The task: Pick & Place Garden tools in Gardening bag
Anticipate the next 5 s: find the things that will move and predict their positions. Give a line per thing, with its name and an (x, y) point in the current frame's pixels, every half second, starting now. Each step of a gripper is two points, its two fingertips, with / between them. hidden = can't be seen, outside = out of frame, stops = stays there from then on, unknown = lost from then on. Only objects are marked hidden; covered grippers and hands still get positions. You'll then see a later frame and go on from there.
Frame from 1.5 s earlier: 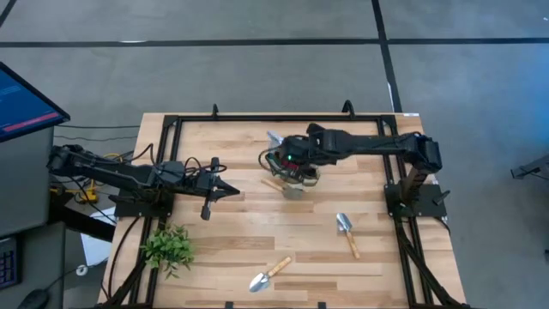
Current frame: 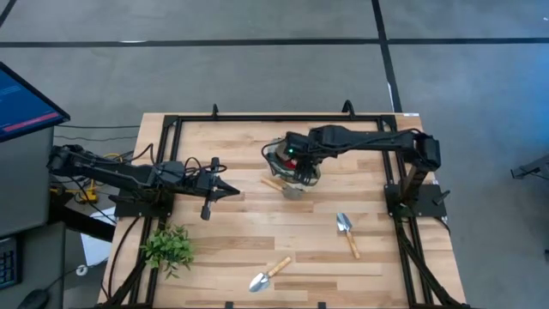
wooden-handled trowel: (347, 234) (347, 234) (347, 234) (347, 234) (347, 234) (347, 234) (347, 234) (347, 234) (347, 234) (345, 235) (346, 223)
robot's right gripper: (300, 164)/(304, 156) (300, 170)/(301, 169) (312, 199)/(312, 199) (336, 232)/(336, 232) (354, 255)/(354, 255) (353, 253)/(359, 250) (353, 253)/(359, 250) (352, 252)/(358, 249) (351, 253)/(356, 250) (353, 252)/(356, 251) (356, 240)/(359, 238)

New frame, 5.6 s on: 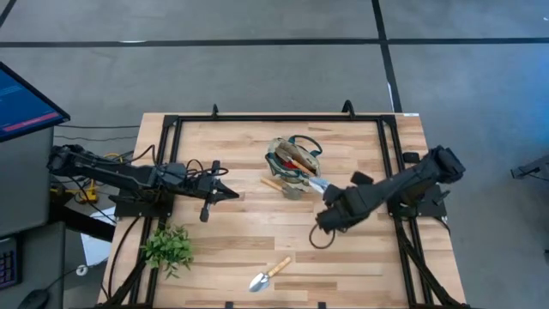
wooden-handled trowel: (331, 193) (320, 177) (312, 178) (304, 179) (297, 178) (294, 179) (291, 174) (293, 161) (293, 154) (293, 170) (290, 173)
robot's left gripper: (239, 196)/(239, 196) (239, 196)/(239, 196) (240, 194)/(240, 194) (240, 194)/(240, 194) (240, 194)/(240, 194) (240, 194)/(240, 194) (240, 194)/(240, 194) (240, 194)/(240, 194) (240, 190)/(240, 190) (244, 166)/(245, 174) (269, 170)/(269, 179)
robot's right gripper: (345, 200)/(347, 197) (337, 175)/(337, 172) (329, 174)/(328, 171) (328, 166)/(327, 163) (316, 157)/(314, 155) (315, 159)/(313, 157) (315, 160)/(313, 158) (322, 160)/(321, 157) (327, 154)/(327, 151) (313, 158)/(313, 155) (310, 161)/(309, 158)

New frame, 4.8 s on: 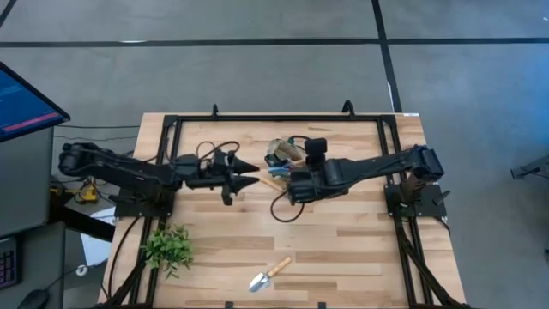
wooden-handled trowel: (292, 173) (289, 173) (287, 175) (287, 176) (287, 175) (287, 174) (287, 174) (287, 174) (288, 170) (267, 164) (251, 165)
robot's left gripper: (261, 169)/(261, 179) (273, 171)/(274, 179) (273, 167)/(275, 174) (273, 173)/(274, 180) (272, 175)/(274, 182) (273, 176)/(274, 181) (273, 178)/(273, 179) (273, 178)/(273, 178) (270, 171)/(270, 171) (247, 167)/(247, 167) (229, 169)/(229, 169)
robot's right gripper: (310, 159)/(310, 157) (309, 163)/(309, 160) (311, 170)/(310, 167) (311, 170)/(310, 168) (311, 169)/(310, 167) (310, 169)/(309, 167) (310, 169)/(309, 167) (310, 169)/(309, 167) (320, 168)/(320, 167) (315, 180)/(315, 179) (288, 182)/(288, 182)

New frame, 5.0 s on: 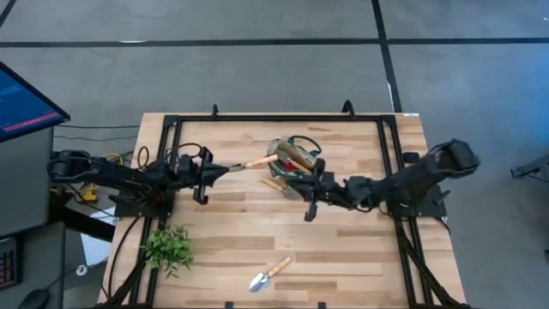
wooden-handled trowel: (250, 165) (250, 169) (250, 172) (250, 174) (250, 175) (249, 176) (249, 177) (248, 179) (268, 178) (292, 178) (292, 178)
robot's right gripper: (286, 183)/(286, 182) (263, 182)/(263, 182) (262, 183)/(262, 182) (264, 185)/(263, 172) (260, 180)/(259, 168) (261, 173)/(261, 170) (261, 173)/(261, 170) (259, 175)/(259, 172) (265, 175)/(266, 172) (295, 172)/(296, 169) (292, 173)/(292, 171)

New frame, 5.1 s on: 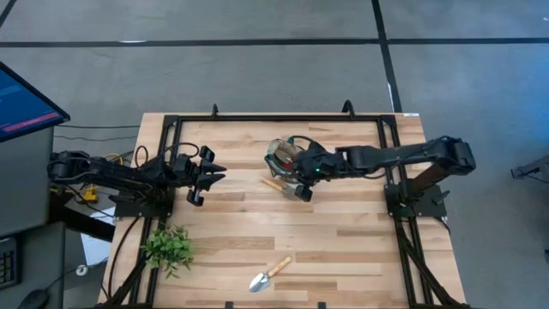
robot's left gripper: (227, 169)/(226, 174) (227, 169)/(226, 174) (227, 169)/(226, 174) (227, 173)/(226, 177) (243, 183)/(243, 184) (240, 210)/(240, 210) (236, 222)/(236, 222) (245, 247)/(245, 247) (245, 262)/(245, 262) stops
robot's right gripper: (291, 174)/(292, 171) (287, 177)/(288, 174) (286, 174)/(291, 161) (301, 169)/(301, 166) (302, 193)/(302, 193) (304, 197)/(304, 197) (299, 216)/(299, 216) (295, 231)/(295, 231) (290, 257)/(290, 257) (282, 263)/(281, 261) (288, 270)/(286, 260)

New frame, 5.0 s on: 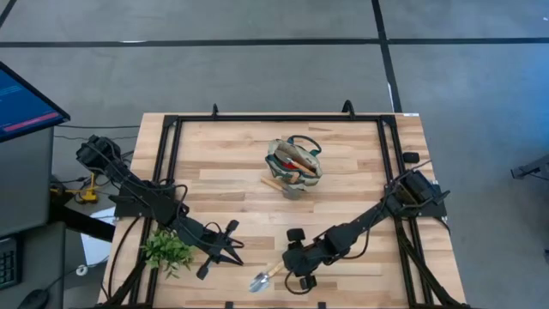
wooden-handled trowel: (269, 275) (269, 275) (269, 275) (268, 273) (265, 272) (260, 276) (260, 277) (260, 277) (264, 268) (271, 252) (277, 236)
robot's left gripper: (243, 265)/(243, 265) (243, 265)/(243, 265) (243, 265)/(243, 265) (243, 265)/(243, 265) (243, 265)/(243, 265) (240, 266)/(240, 266) (251, 283)/(251, 283) (263, 288)/(263, 288) (258, 284)/(258, 285) (266, 264)/(266, 264) (276, 238)/(276, 238)
robot's right gripper: (288, 270)/(286, 260) (286, 265)/(285, 257) (289, 267)/(287, 259) (291, 268)/(289, 262) (291, 263)/(290, 260) (288, 255)/(288, 255) (278, 254)/(278, 254) (279, 243)/(279, 243) (279, 236)/(279, 236) (279, 235)/(279, 235) (284, 240)/(284, 240)

